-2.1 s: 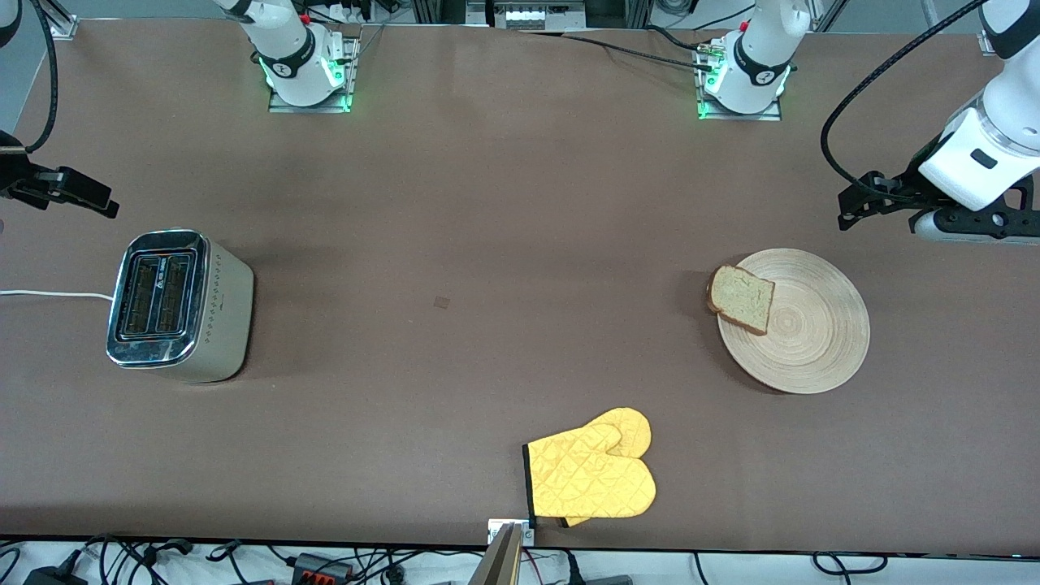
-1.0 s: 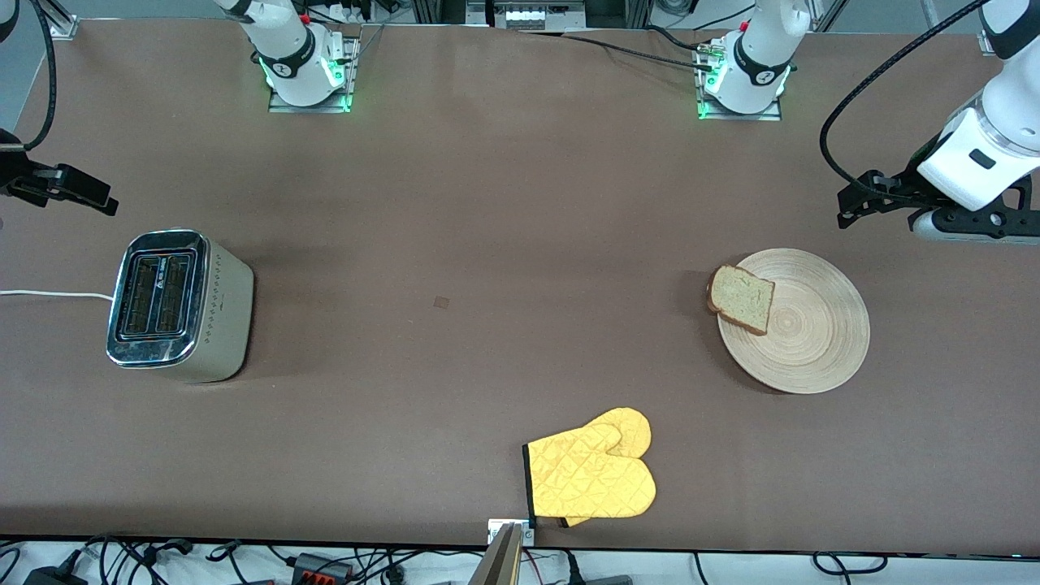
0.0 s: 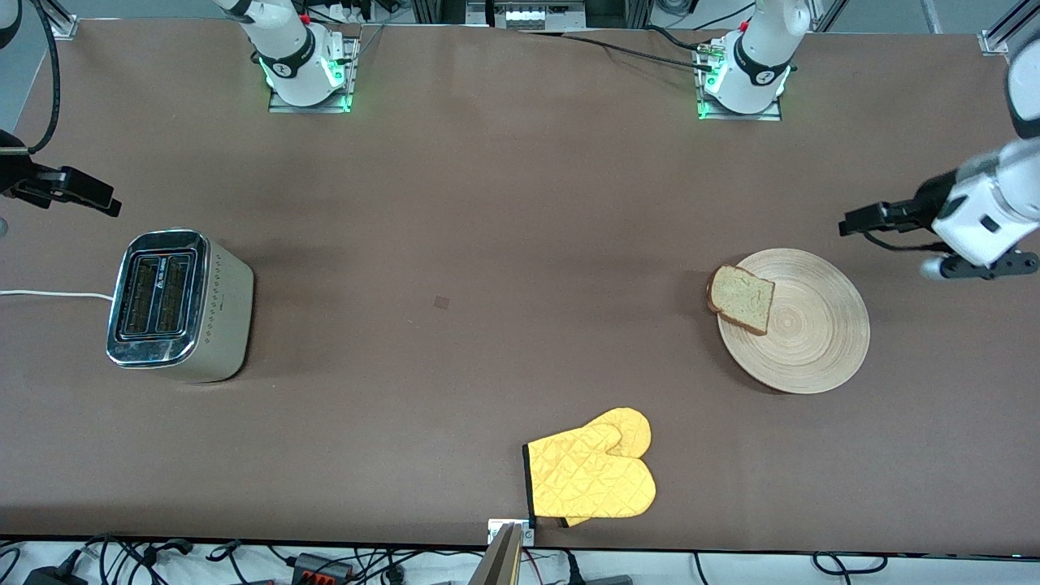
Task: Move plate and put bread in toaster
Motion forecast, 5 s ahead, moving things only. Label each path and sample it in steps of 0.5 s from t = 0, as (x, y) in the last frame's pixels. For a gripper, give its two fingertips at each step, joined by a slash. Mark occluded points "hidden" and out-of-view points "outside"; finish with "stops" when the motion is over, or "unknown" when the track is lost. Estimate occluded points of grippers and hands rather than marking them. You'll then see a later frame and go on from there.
round wooden plate: (793, 320) (793, 320) (793, 320) (793, 320) (793, 320) (793, 320) (793, 320) (790, 321) (771, 323) (698, 328) (621, 318)
slice of bread: (741, 299) (741, 299) (741, 299) (741, 299) (741, 299) (741, 299) (741, 299) (736, 300) (716, 303) (643, 306) (567, 300)
robot's left gripper: (843, 230)/(896, 227) (882, 269)/(924, 268) (881, 294)/(896, 300) (869, 313)/(877, 323) (855, 317)/(858, 325) (849, 320)/(851, 324) (847, 321)/(848, 322) (849, 320)/(850, 321) (835, 321)/(835, 322) (751, 329)/(752, 329) (626, 320)/(629, 321)
robot's right gripper: (52, 203)/(115, 210) (53, 203)/(116, 210) (57, 204)/(119, 211) (72, 211)/(134, 216) (73, 212)/(135, 217) (81, 224)/(142, 229) (80, 224)/(141, 229) (79, 224)/(140, 230) (85, 233)/(146, 238) (88, 248)/(149, 252) (94, 257)/(156, 260)

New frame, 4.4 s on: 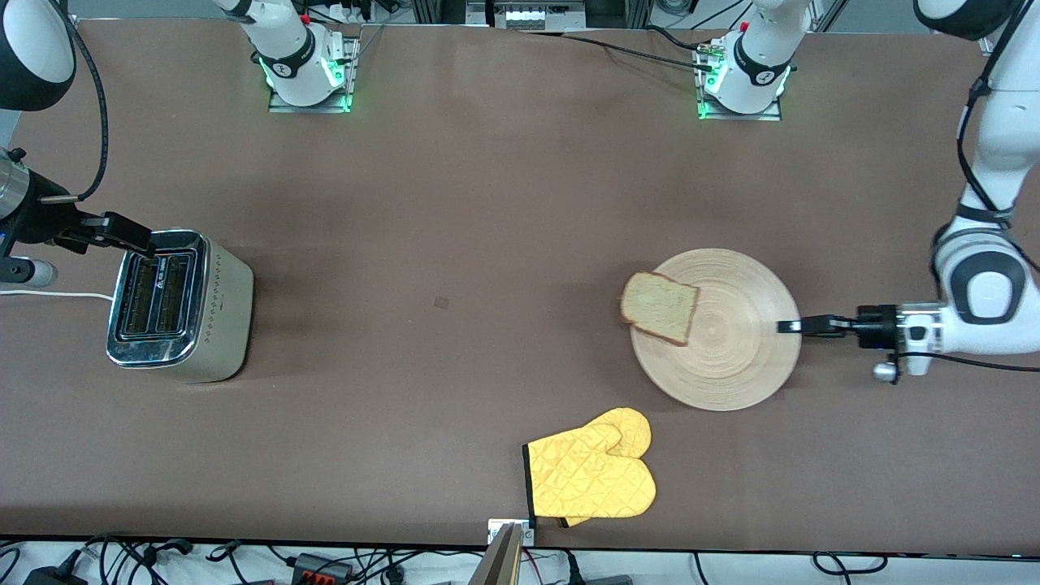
round wooden plate: (715, 330) (638, 320) (561, 311) (484, 301) stops
slice of bread: (660, 307) (583, 301) (507, 295) (431, 290) stops
robot's left gripper: (779, 327)/(780, 328) (650, 324)/(652, 325) (564, 302)/(566, 302) (537, 288)/(539, 289) (538, 292)/(543, 293) (563, 308)/(579, 318) (628, 318)/(637, 337) (712, 317)/(717, 333) (757, 307)/(781, 312) (742, 292)/(792, 304) (743, 284)/(801, 296)
robot's right gripper: (88, 247)/(149, 252) (93, 256)/(155, 259) (99, 250)/(160, 253) (113, 230)/(173, 233) (107, 211)/(166, 216) (187, 244)/(237, 248) (284, 275)/(323, 288) (340, 278)/(372, 291) (370, 278)/(401, 286) (377, 281)/(408, 287) (386, 282)/(416, 287)

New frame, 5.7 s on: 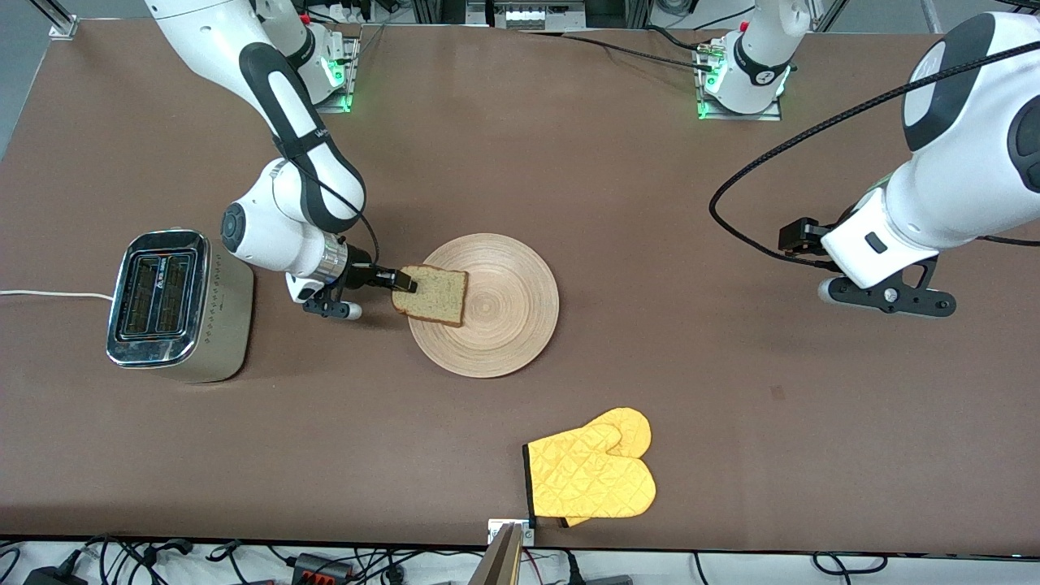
slice of bread: (431, 294) (415, 293) (400, 292) (379, 288) (288, 248) (168, 219) (126, 233) (128, 258) (135, 277) (149, 295) (166, 290)
robot's left gripper: (790, 251)/(856, 261) (796, 250)/(860, 258) (832, 254)/(893, 257) (838, 226)/(899, 228) (833, 225)/(895, 228) (830, 224)/(891, 228) stops
robot's right gripper: (395, 285)/(412, 287) (402, 288)/(408, 288) (393, 290)/(396, 291) (356, 280)/(359, 280) (262, 241)/(267, 242) (130, 207)/(137, 208) (91, 228)/(98, 228) (100, 255)/(107, 255) (104, 275)/(111, 274) (122, 296)/(128, 296) (133, 301)/(157, 299)

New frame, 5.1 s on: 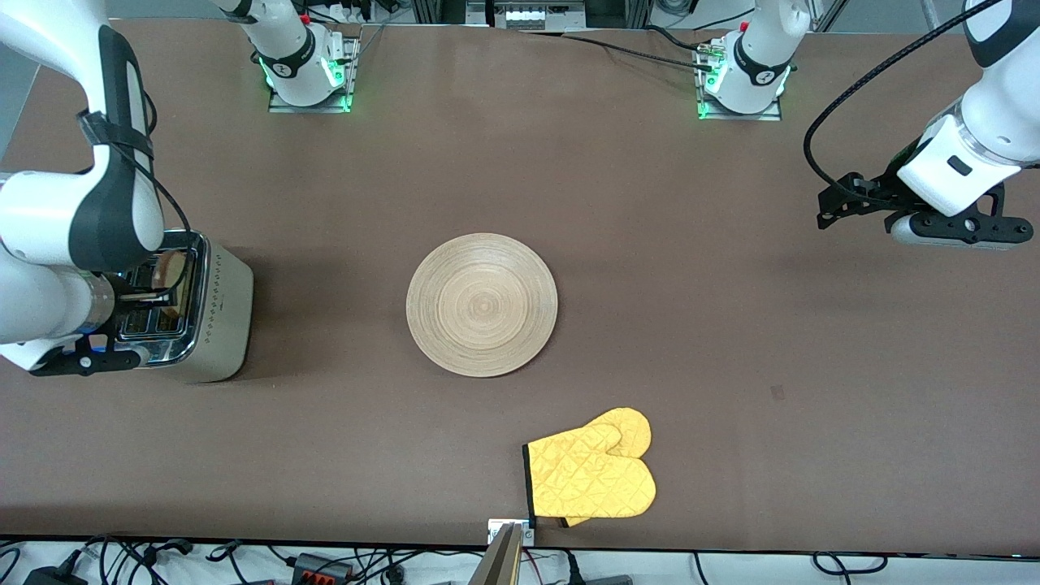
robot's right gripper: (134, 298)/(166, 297) (100, 251)/(161, 248) (93, 233)/(154, 231) (90, 227)/(151, 226) (81, 219)/(142, 219) (60, 200)/(122, 202) (66, 186)/(127, 189) (81, 183)/(140, 192) stops

